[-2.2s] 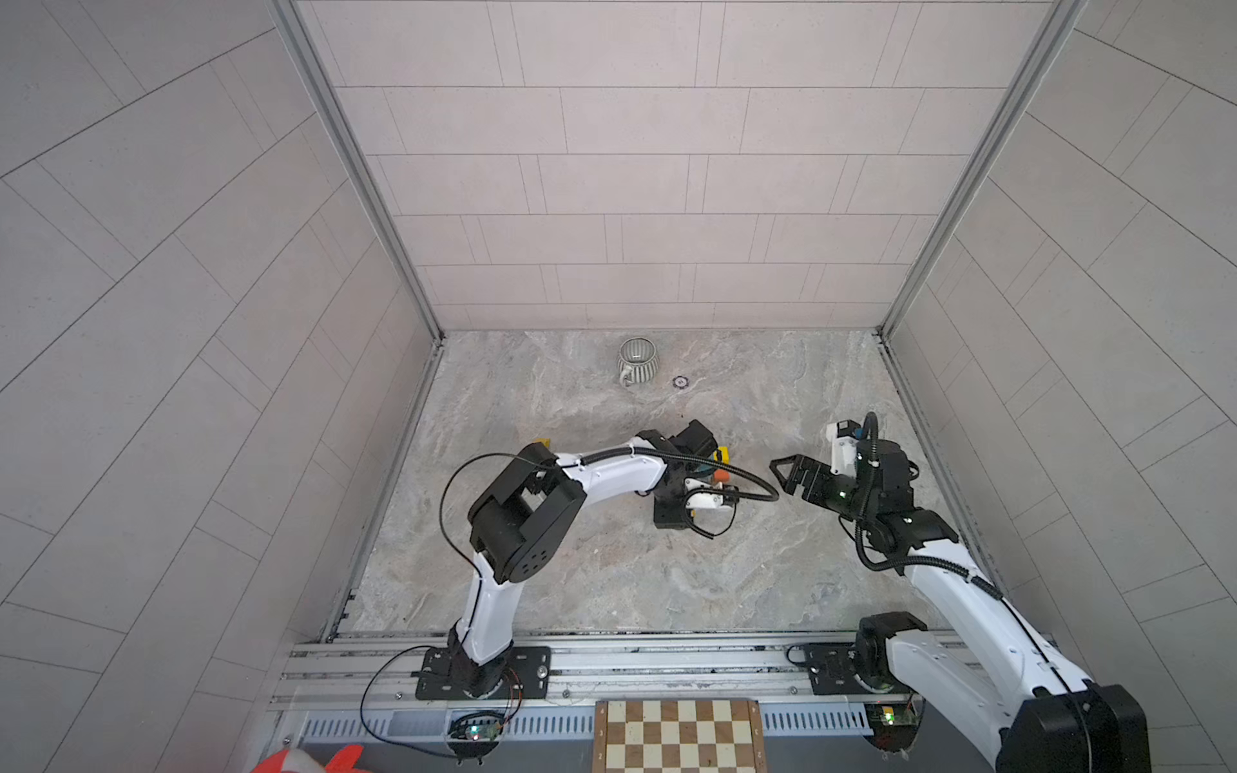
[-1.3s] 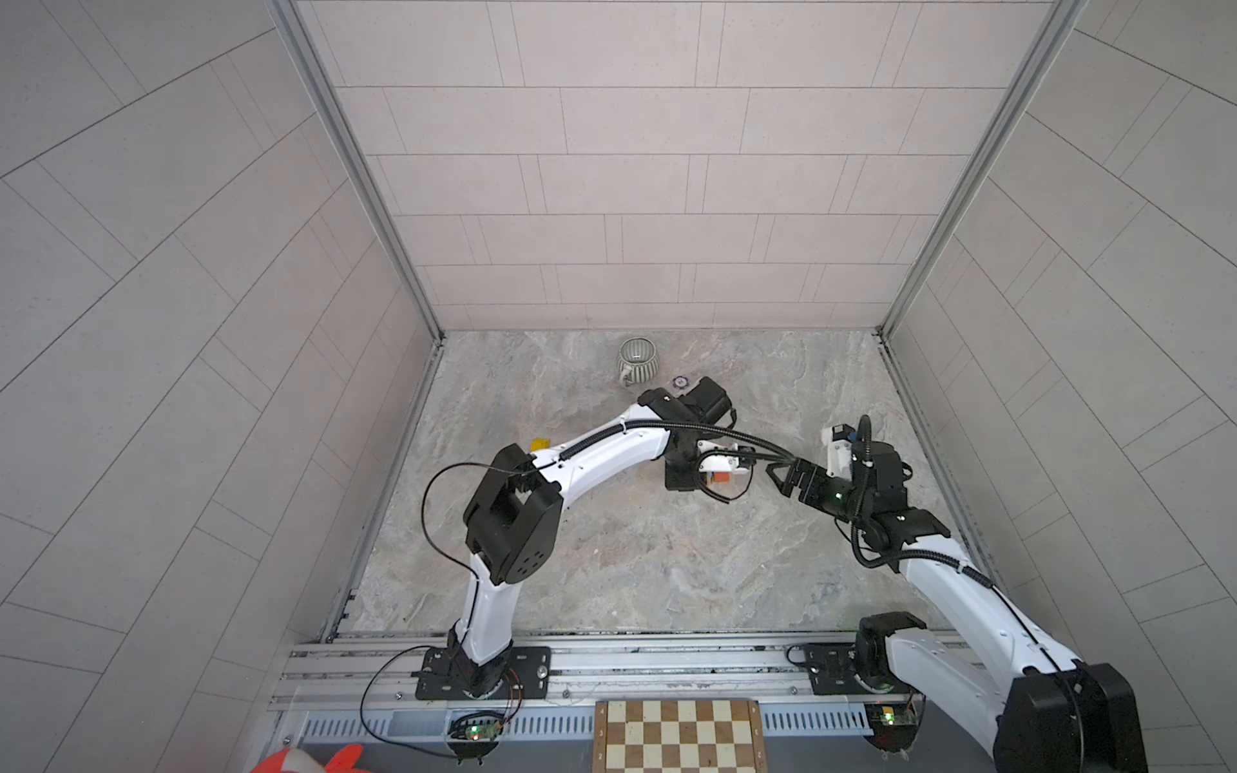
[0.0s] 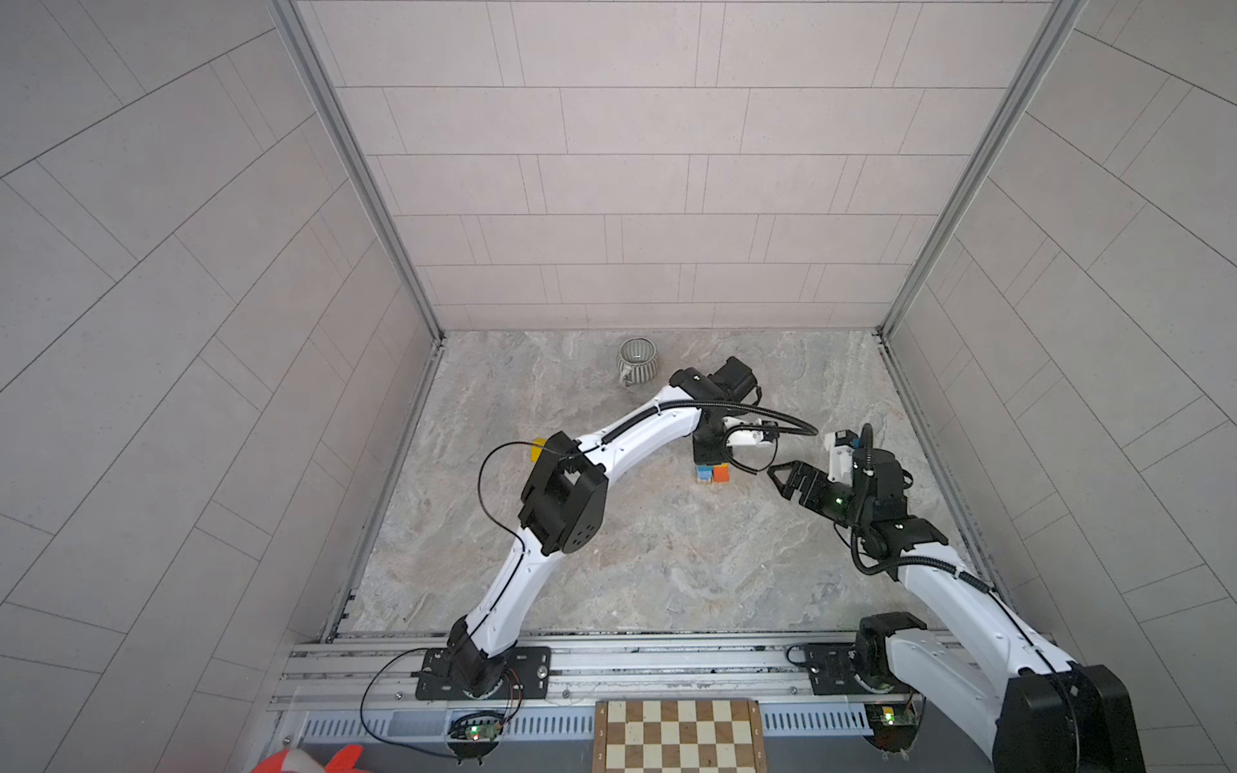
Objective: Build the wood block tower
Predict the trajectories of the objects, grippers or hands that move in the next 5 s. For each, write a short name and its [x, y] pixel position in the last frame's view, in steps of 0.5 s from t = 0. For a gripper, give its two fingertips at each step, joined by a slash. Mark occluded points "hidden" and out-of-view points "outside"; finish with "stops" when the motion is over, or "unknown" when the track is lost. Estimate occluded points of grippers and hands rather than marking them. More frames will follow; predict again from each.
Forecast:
left gripper: [715, 444]/[715, 460] [715, 443]/[715, 460] [715, 443]/[715, 460] [715, 444]/[715, 460] [713, 440]/[715, 463] [703, 430]/[709, 463] [644, 407]/[663, 436] [538, 402]/[570, 410] [518, 424]/[550, 425] [523, 441]/[556, 441] [526, 443]/[559, 444]
right gripper: [783, 495]/[767, 470] [783, 495]/[767, 468] [783, 494]/[768, 467] [783, 493]/[769, 466] [783, 493]/[769, 466] [784, 493]/[770, 466] [787, 492]/[773, 464] [775, 485]/[761, 455] [760, 469]/[750, 443] [753, 461]/[743, 437] [752, 461]/[742, 437]

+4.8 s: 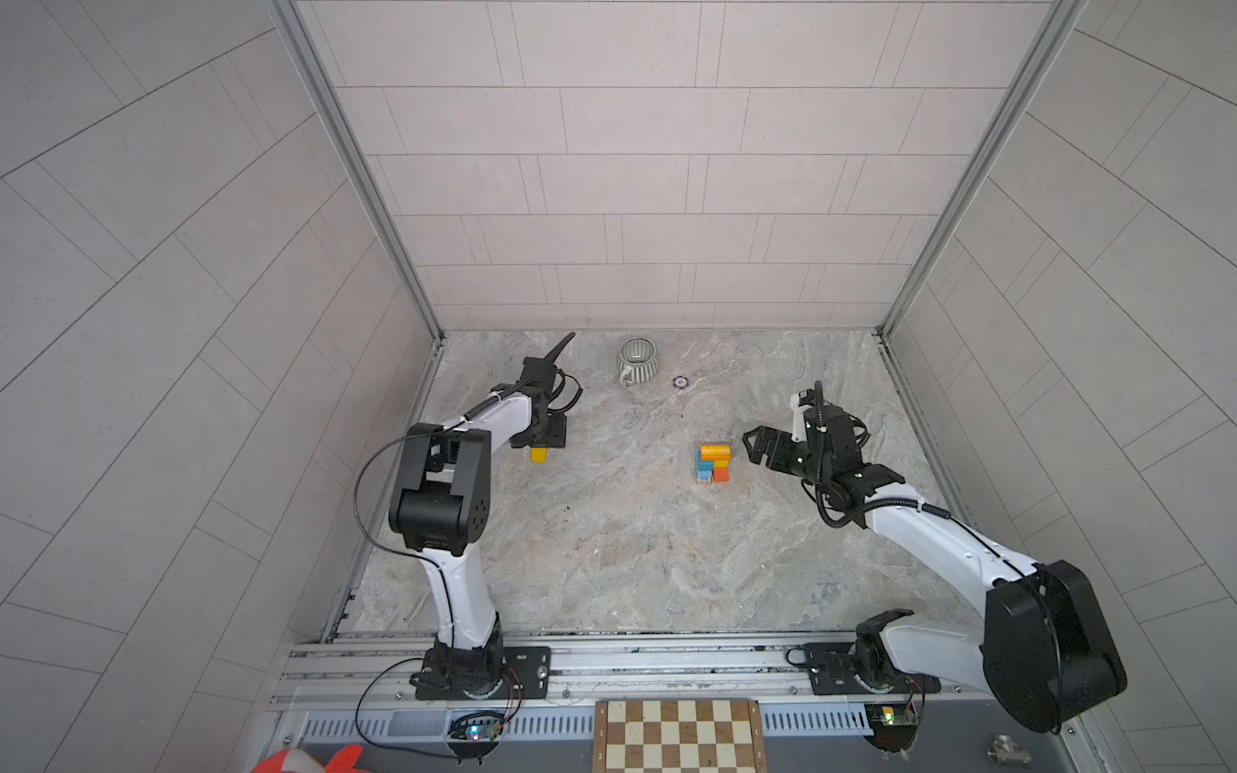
yellow wooden block: [539, 450] [543, 441] [547, 432] [566, 423] hidden [644, 414] [674, 415] [709, 419] [719, 435] [723, 441] hidden
left gripper: [524, 446]/[559, 446] [530, 438]/[559, 440] [537, 430]/[559, 433] [558, 419]/[575, 426] [600, 415]/[614, 428] [630, 408]/[642, 422] [665, 408]/[672, 423] [700, 412]/[703, 429] [711, 427]/[711, 444] stops
right gripper: [752, 460]/[742, 437] [751, 462]/[741, 438] [750, 464]/[739, 440] [753, 472]/[741, 447] [768, 476]/[756, 444] [782, 477]/[770, 444] [783, 477]/[773, 446] [781, 477]/[773, 446] [777, 479]/[769, 452] stops

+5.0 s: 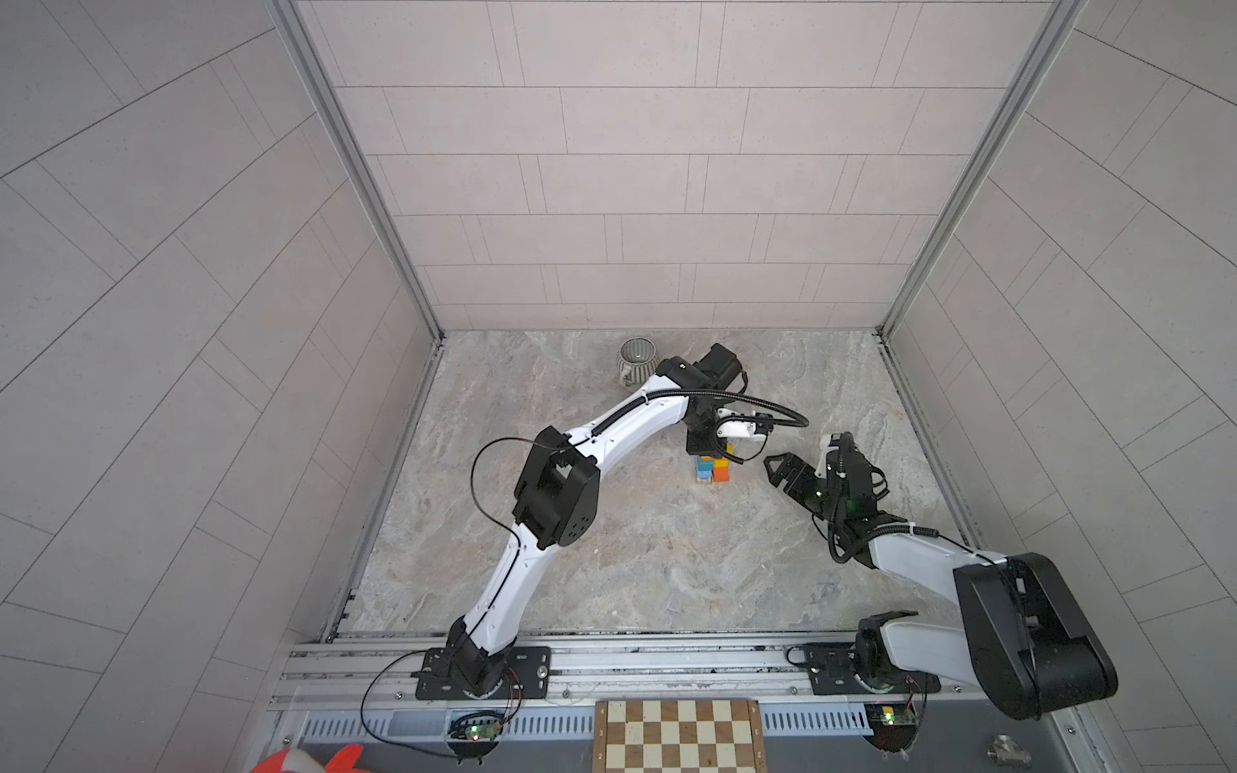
left gripper: [713, 437]/[713, 454] [715, 435]/[715, 452] [715, 435]/[715, 452] [715, 435]/[715, 452] [715, 435]/[715, 452] [712, 431]/[713, 452] [703, 420]/[705, 451] [644, 427]/[654, 453] [546, 448]/[573, 458] [489, 462]/[526, 462] [481, 463]/[529, 464]
right gripper: [771, 483]/[763, 458] [771, 483]/[763, 458] [771, 483]/[763, 458] [771, 483]/[763, 458] [771, 483]/[763, 458] [774, 479]/[767, 453] [783, 467]/[777, 437] [791, 468]/[788, 435] [800, 478]/[798, 441] [807, 489]/[814, 455] [805, 478]/[833, 458]

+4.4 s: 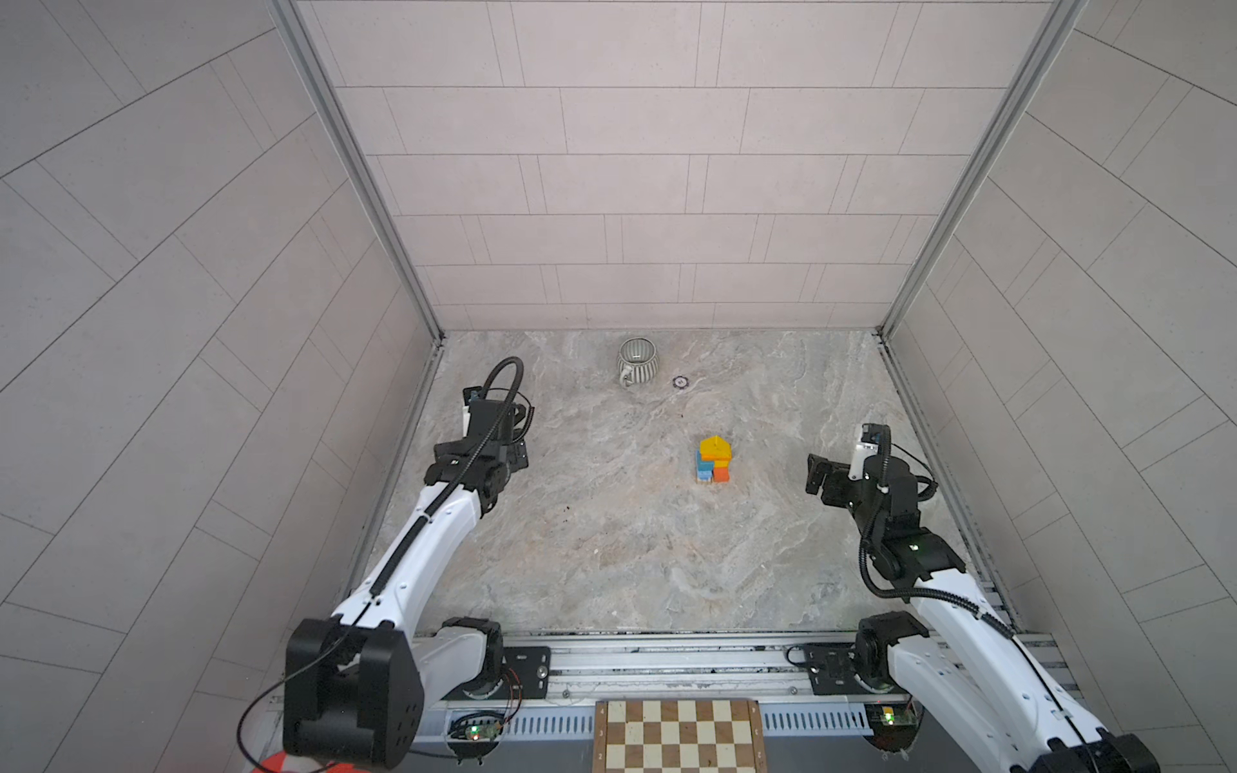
left gripper: [491, 462]/[526, 462] [483, 463]/[529, 464] [474, 463]/[531, 466] [467, 460]/[535, 460] [462, 443]/[544, 431] stops
right gripper: [808, 491]/[810, 454] [806, 481]/[829, 458] [804, 470]/[848, 461] [803, 453]/[864, 456] [804, 422]/[865, 425] [796, 433]/[862, 433] stops

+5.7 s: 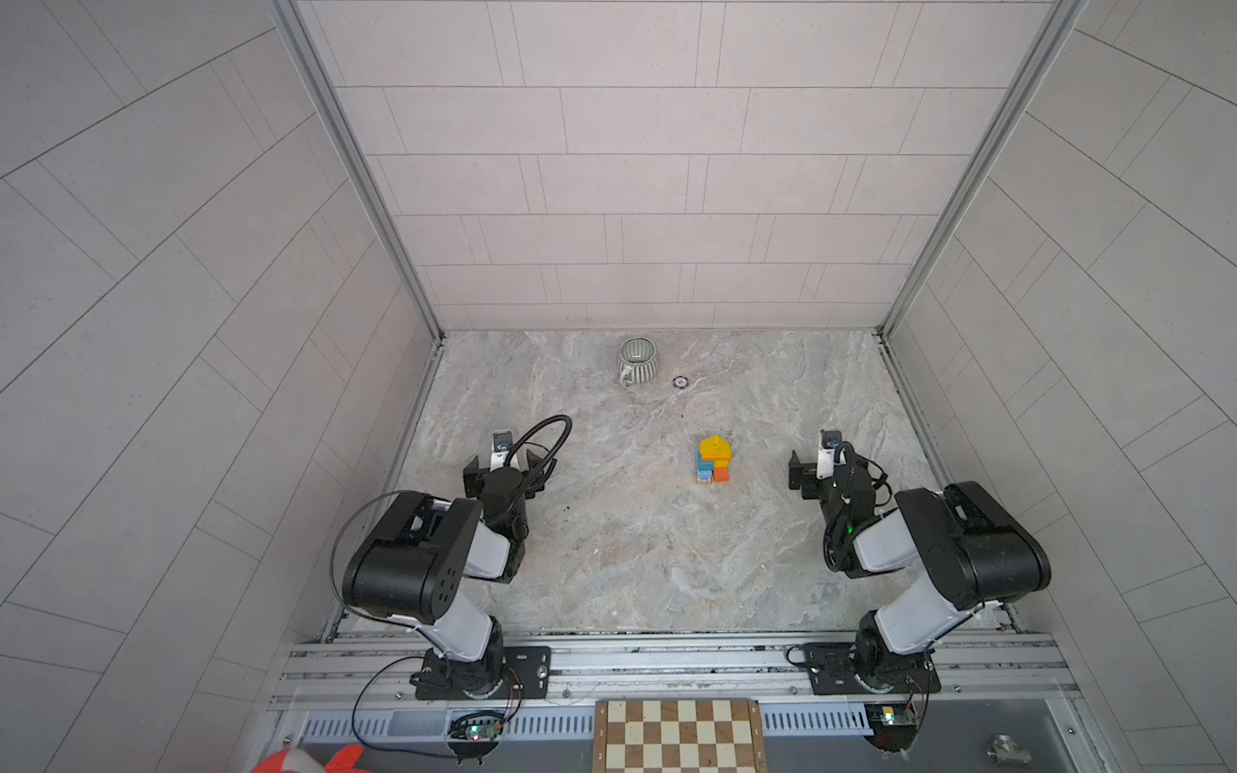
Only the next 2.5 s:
left gripper: [472, 458]/[553, 458] [470, 453]/[550, 450] [462, 468]/[543, 458] [464, 437]/[545, 425] [460, 433]/[541, 421] [470, 429]/[549, 423]
right gripper: [792, 452]/[858, 450] [791, 447]/[858, 445] [795, 451]/[861, 449] [792, 431]/[860, 427] stops

